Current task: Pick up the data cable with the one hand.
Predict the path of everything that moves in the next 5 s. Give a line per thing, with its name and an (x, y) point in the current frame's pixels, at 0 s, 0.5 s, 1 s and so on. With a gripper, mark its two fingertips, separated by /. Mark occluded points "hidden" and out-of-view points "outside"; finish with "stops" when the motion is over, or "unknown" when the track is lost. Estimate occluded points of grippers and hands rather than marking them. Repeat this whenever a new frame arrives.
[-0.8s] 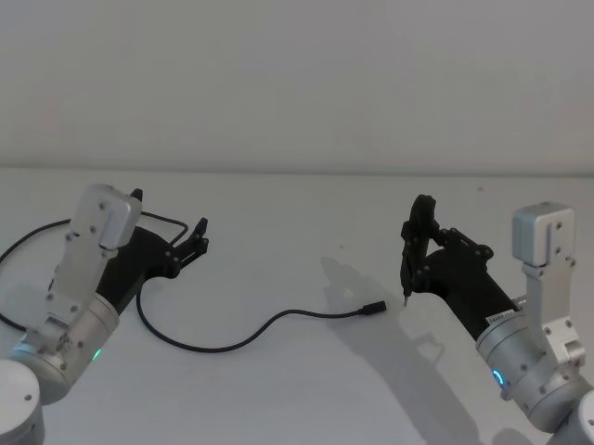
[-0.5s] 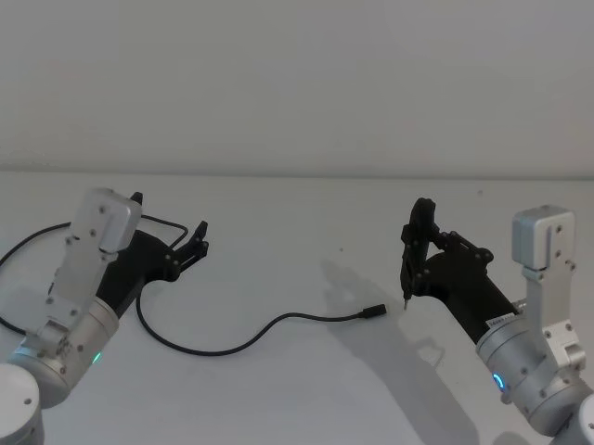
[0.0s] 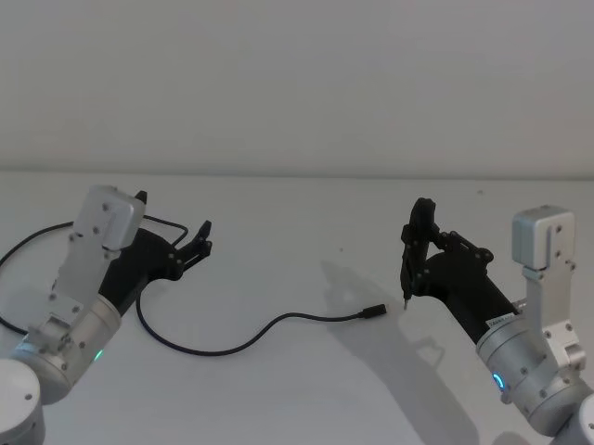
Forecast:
robot's left gripper: (144, 193)/(204, 223) (176, 191)/(231, 225) (218, 199)/(264, 238) (257, 216)/(291, 259) (287, 242)/(307, 289) (303, 272)/(308, 324) (305, 282)/(300, 338) (307, 285)/(302, 340) (308, 285)/(311, 337) (302, 298)/(309, 346) (302, 307)/(308, 344)

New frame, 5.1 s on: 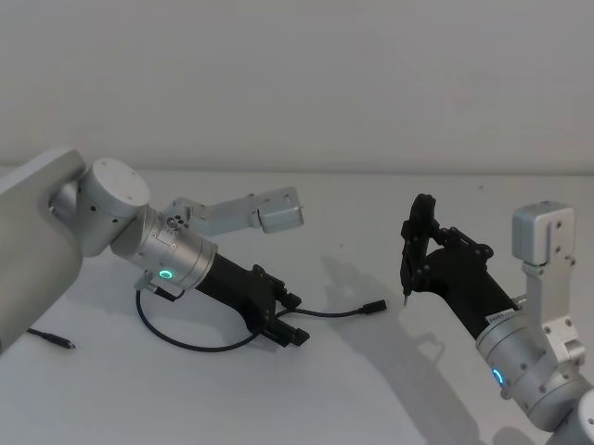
black data cable: (167, 288) (167, 288) (167, 289) (167, 289) (169, 287) (173, 280) (172, 277) (172, 275) stops
black test pen: (415, 247) (415, 247) (415, 247) (415, 247) (418, 236) (420, 205) (423, 208) (423, 212) (419, 218) stops
robot's left gripper: (302, 309)/(308, 343) (302, 315)/(307, 340) (301, 322)/(303, 332) (301, 324)/(301, 328) (303, 322)/(304, 326) (309, 305)/(310, 309) (308, 295)/(309, 299) stops
robot's right gripper: (403, 241)/(419, 236) (403, 241)/(419, 236) (403, 241)/(419, 236) (403, 241)/(419, 236) (405, 231)/(422, 226) (407, 197)/(425, 192) (411, 199)/(428, 194) (411, 202)/(428, 197) (404, 209)/(421, 204) stops

